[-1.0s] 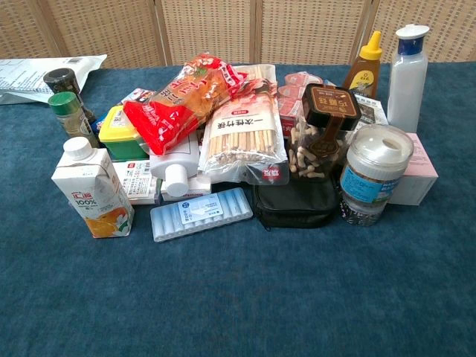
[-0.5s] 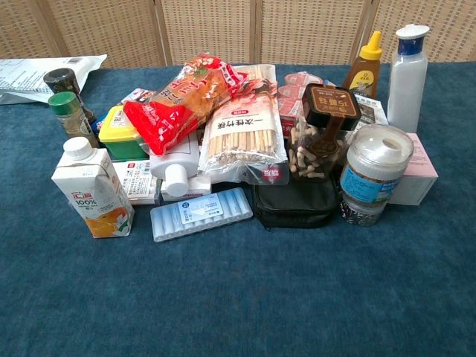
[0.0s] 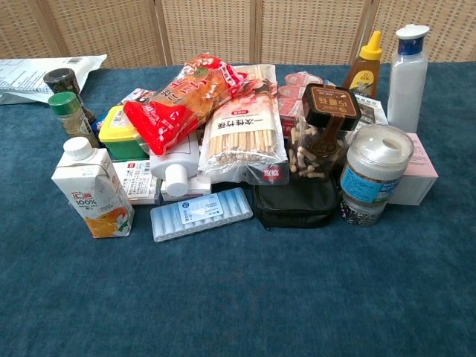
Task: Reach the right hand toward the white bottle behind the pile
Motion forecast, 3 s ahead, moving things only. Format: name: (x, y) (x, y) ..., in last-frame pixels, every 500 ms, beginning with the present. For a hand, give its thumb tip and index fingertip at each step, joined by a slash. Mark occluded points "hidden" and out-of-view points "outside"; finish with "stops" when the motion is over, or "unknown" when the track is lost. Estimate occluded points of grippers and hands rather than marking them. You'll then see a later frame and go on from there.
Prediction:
white bottle with blue collar: (407, 82) (407, 82) (407, 82) (401, 82) (404, 79) (433, 57) (453, 32)
right robot hand: outside (440, 76)/(441, 54) (417, 80)/(416, 64) (396, 87)/(399, 68) (391, 88)/(398, 65) (419, 64)/(428, 41) (439, 35)/(448, 13)

